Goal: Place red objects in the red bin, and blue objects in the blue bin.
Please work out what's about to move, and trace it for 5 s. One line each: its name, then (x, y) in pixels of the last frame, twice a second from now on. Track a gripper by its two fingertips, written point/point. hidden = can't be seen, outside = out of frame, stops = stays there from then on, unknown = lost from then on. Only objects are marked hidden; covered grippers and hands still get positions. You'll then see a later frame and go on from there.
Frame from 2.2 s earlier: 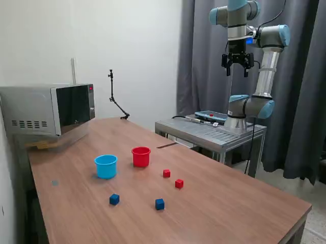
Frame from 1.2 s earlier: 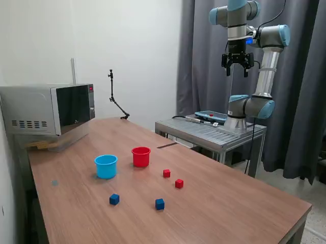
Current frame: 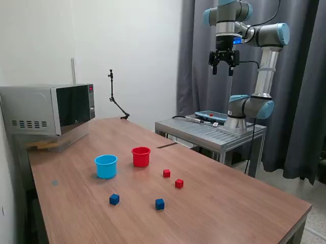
gripper: (216, 74)/(231, 76) (197, 78)/(210, 80) (183, 84)/(196, 87) (173, 90)/(186, 94) (169, 109)/(180, 113) (174, 123)/(185, 126) (174, 133)/(184, 137) (172, 149)/(182, 154) (170, 160)/(179, 167) (169, 164)/(177, 173) (166, 167)/(172, 176)

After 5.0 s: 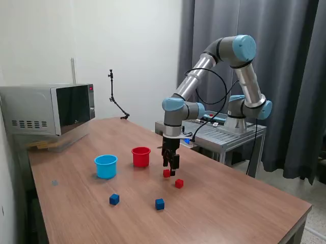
red cube: (167, 173) (167, 173) (167, 173) (167, 174) (167, 174) (166, 174) (165, 169) (160, 160) (155, 151) (150, 144) (146, 141)
gripper: (166, 167)/(172, 176) (164, 167)/(169, 176) (164, 167)/(170, 176) (165, 168)/(172, 176) (169, 175)/(169, 175) (167, 174)/(167, 174) (167, 170)/(167, 170) (161, 160)/(161, 160) (157, 151)/(157, 151) (151, 145)/(151, 145) (147, 143)/(147, 143)

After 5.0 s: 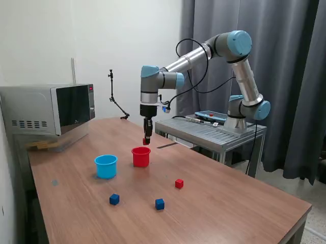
gripper: (147, 143)/(147, 143) (144, 142)/(144, 142) (144, 142)/(144, 142) (143, 143)/(143, 143) (143, 141)/(143, 145) (144, 139)/(143, 145) (144, 139)/(145, 144) (144, 139)/(151, 144) (147, 140)/(159, 145) (151, 142)/(166, 146) (158, 142)/(175, 146)

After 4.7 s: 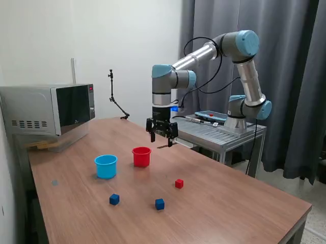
gripper: (154, 142)/(169, 147) (162, 142)/(180, 146) (170, 143)/(190, 147) (175, 144)/(196, 148) (178, 149)/(198, 153) (178, 157)/(199, 161) (180, 166)/(200, 170) (177, 173)/(195, 177) (173, 176)/(190, 181) stops

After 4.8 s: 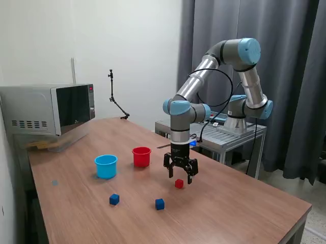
red cube: (179, 184) (180, 184) (180, 184) (179, 183) (175, 177) (172, 166) (166, 155) (159, 144) (153, 139) (148, 135) (146, 135)
gripper: (172, 178)/(189, 183) (172, 179)/(190, 184) (181, 185)/(181, 185) (180, 184)/(180, 184) (177, 179)/(177, 179) (174, 167)/(174, 167) (167, 156)/(167, 156) (160, 146)/(160, 146) (154, 138)/(154, 138) (149, 136)/(149, 136) (147, 137)/(147, 137)

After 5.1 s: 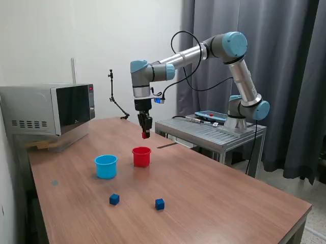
red cube: (146, 135) (144, 137) (143, 141) (144, 145) hidden hidden hidden hidden hidden hidden hidden
gripper: (146, 137)/(146, 137) (145, 139)/(145, 139) (144, 143)/(144, 143) (145, 147)/(145, 147) (143, 143)/(147, 148) (141, 142)/(145, 147) (138, 134)/(142, 139) (138, 128)/(143, 132) (139, 121)/(145, 124) (143, 121)/(152, 125) (148, 131)/(159, 135)

